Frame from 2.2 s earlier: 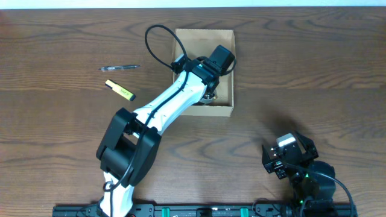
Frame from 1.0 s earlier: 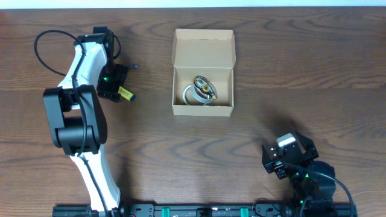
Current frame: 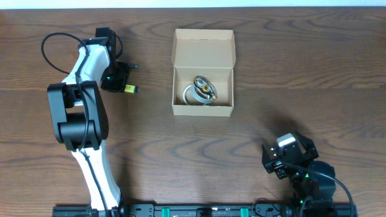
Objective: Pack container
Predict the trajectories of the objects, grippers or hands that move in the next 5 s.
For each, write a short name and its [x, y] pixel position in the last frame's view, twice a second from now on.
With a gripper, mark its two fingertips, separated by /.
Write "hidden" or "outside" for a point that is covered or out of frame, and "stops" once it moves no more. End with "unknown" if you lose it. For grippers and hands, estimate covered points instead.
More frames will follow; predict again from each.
yellow highlighter: [122, 88] [134, 76] [149, 68] [178, 79] [201, 88] [201, 93] stops
robot's left gripper: [122, 91]/[124, 86] [119, 79]/[120, 74] [160, 61]/[163, 56] [197, 69]/[201, 65] [202, 86]/[206, 82] [198, 95]/[205, 86] [186, 79]/[195, 64] [112, 70]/[113, 40] [120, 87]/[118, 62] [116, 83]/[115, 61] [119, 85]/[117, 64]

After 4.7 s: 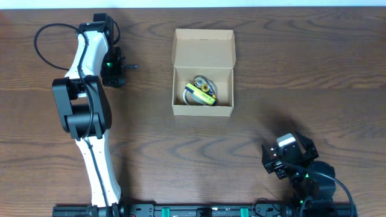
yellow highlighter: [201, 95] [201, 95] [201, 95] [201, 95] [201, 95] [201, 95] [201, 95] [201, 95] [202, 96] [209, 99] [213, 99]
dark ballpoint pen: [119, 68] [119, 68] [120, 72] [121, 77] [122, 77] [128, 57] [163, 55] [199, 74] [211, 86] [215, 90] [215, 91]
robot's left gripper: [117, 87]/[116, 66] [119, 82]/[117, 63] [121, 82]/[120, 70] [121, 79]/[121, 76] [122, 78]/[122, 77] [123, 51]/[123, 50] [175, 53]/[175, 52] [199, 75]/[200, 75] [211, 86]/[212, 85] [210, 94]/[215, 86] [187, 90]/[203, 65]

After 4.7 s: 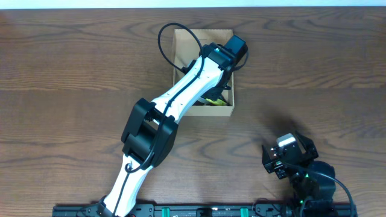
robot's left gripper: [210, 95]/[216, 85] [150, 88]/[166, 59] [98, 116]/[126, 94] [92, 122]/[126, 109] [94, 120]/[128, 108] [111, 91]/[144, 79] [102, 46]/[105, 42] [118, 50]/[119, 49] [148, 47]/[148, 46] [166, 49]/[166, 49] [176, 49]/[176, 49]
robot's right gripper: [264, 145]/[294, 132] [264, 145]/[294, 132] [264, 145]/[294, 132] [264, 145]/[294, 132] [262, 142]/[293, 128] [261, 104]/[291, 88] [261, 60]/[261, 60] [260, 61]/[260, 61] [254, 59]/[254, 59] [239, 52]/[239, 52] [231, 52]/[231, 52]

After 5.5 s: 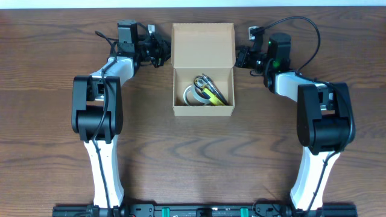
cardboard box with hinged lid: [203, 69] [202, 70] [201, 71] [198, 77] [195, 85] [193, 91] stops
robot's left gripper: [180, 46]/[180, 46] [176, 49]/[176, 49] [176, 43]/[177, 43] [173, 51]/[174, 51] [172, 67]/[172, 67] [149, 65]/[150, 65] [137, 71]/[138, 70] [135, 70]/[136, 70] [116, 72]/[145, 62] [106, 85]/[139, 76] [102, 131]/[134, 125]
robot's right gripper: [226, 50]/[226, 50] [226, 49]/[226, 49] [225, 41]/[225, 41] [220, 41]/[220, 41] [203, 63]/[203, 63] [189, 91]/[189, 91] [191, 100]/[191, 100] [190, 100]/[190, 100] [189, 99]/[213, 82] [220, 98]/[246, 80] [245, 134]/[274, 115]

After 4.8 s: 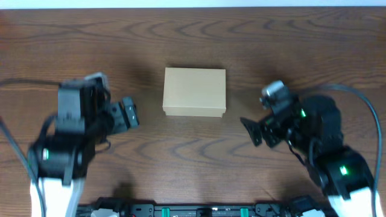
robot's left gripper: [102, 113]/[135, 106] [107, 133]/[138, 129] [105, 134]/[135, 127] [97, 139]/[128, 135] [100, 146]/[131, 145] [103, 148]/[133, 148] stops
robot's right gripper: [242, 119]/[271, 100] [245, 137]/[273, 119] [245, 139]/[273, 121] [245, 139]/[273, 121] [245, 139]/[273, 121] [245, 139]/[273, 121] [245, 139]/[273, 121] [253, 136]/[283, 121] [264, 139]/[295, 132] [270, 137]/[302, 134] [270, 137]/[303, 134]

